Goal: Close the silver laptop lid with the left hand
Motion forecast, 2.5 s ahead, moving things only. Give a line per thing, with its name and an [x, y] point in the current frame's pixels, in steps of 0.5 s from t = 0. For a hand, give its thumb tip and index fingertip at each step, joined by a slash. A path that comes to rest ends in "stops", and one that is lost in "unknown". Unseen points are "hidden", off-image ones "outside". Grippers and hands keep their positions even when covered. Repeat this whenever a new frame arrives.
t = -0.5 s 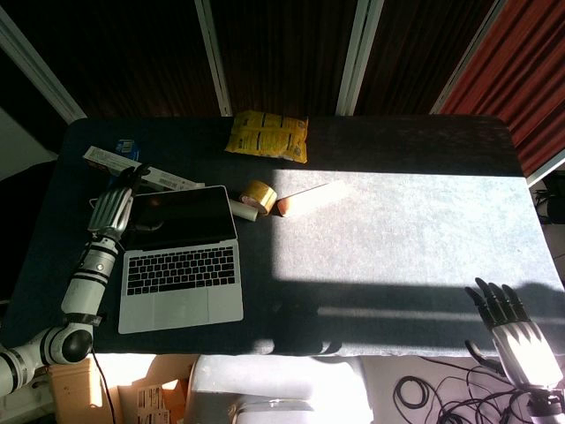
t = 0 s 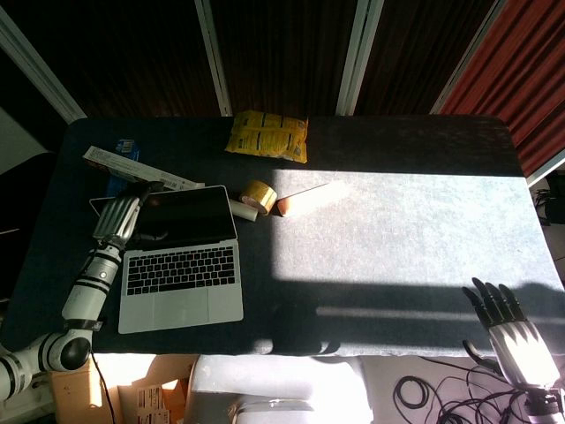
silver laptop: [176, 259] [177, 274] [181, 290] stops
left robot hand: [167, 233]/[162, 185] [174, 268]/[169, 223] [189, 329]/[190, 285] [184, 359]/[185, 319] [181, 355]/[185, 306] [176, 350]/[181, 288]

